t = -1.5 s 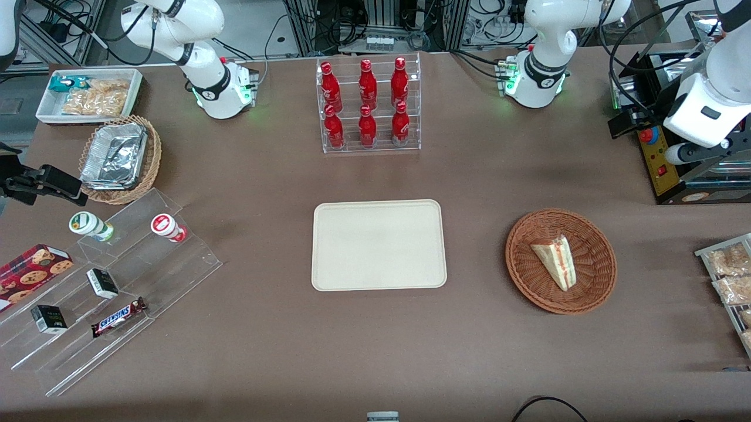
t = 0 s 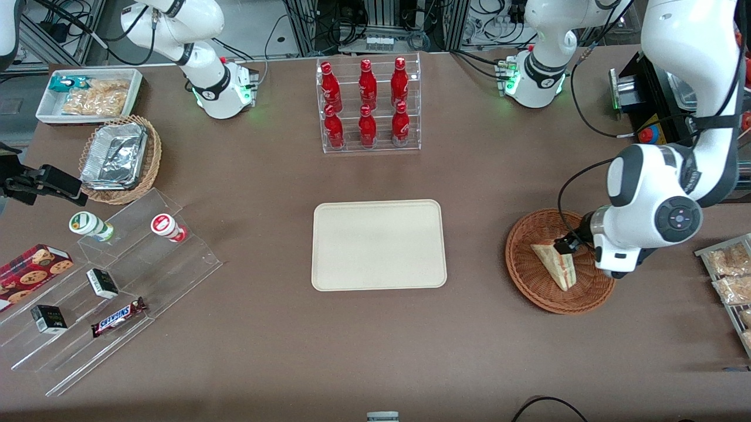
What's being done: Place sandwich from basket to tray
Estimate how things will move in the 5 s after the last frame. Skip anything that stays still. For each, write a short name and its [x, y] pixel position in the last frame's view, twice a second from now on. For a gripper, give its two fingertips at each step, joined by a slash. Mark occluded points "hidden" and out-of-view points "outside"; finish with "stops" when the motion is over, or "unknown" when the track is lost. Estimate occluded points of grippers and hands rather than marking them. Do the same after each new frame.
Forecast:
wedge sandwich: [556, 261] [556, 261] [556, 261] [556, 262] [552, 266] [474, 256] [411, 247] [385, 248] [378, 244] stops
gripper: [559, 242]/[585, 220] [547, 252]/[572, 231] [541, 257]/[565, 237] [543, 253]/[555, 243] [548, 252]/[554, 248] [461, 227]/[467, 226] [405, 227]/[411, 226] [383, 229]/[389, 228] [374, 229]/[385, 226] [370, 244]/[401, 235] [415, 249]/[450, 236]

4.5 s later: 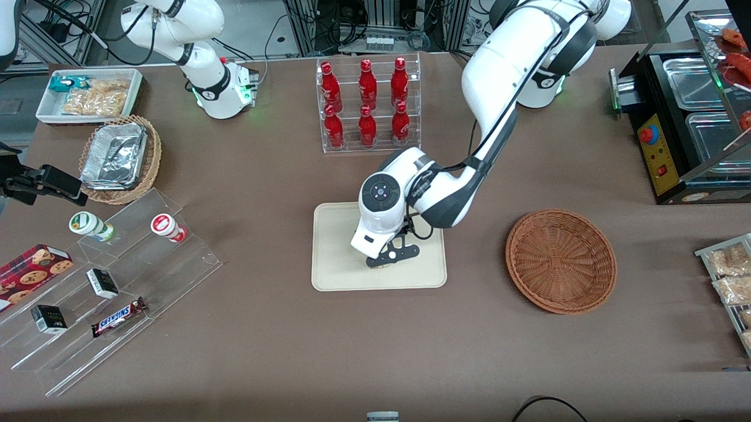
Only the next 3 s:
gripper: [370, 244]/[401, 235] [417, 249]/[452, 236] [544, 226]/[586, 217] [606, 178]/[653, 168] [607, 137]/[655, 126] [610, 144]/[659, 133] [611, 149]/[661, 143]

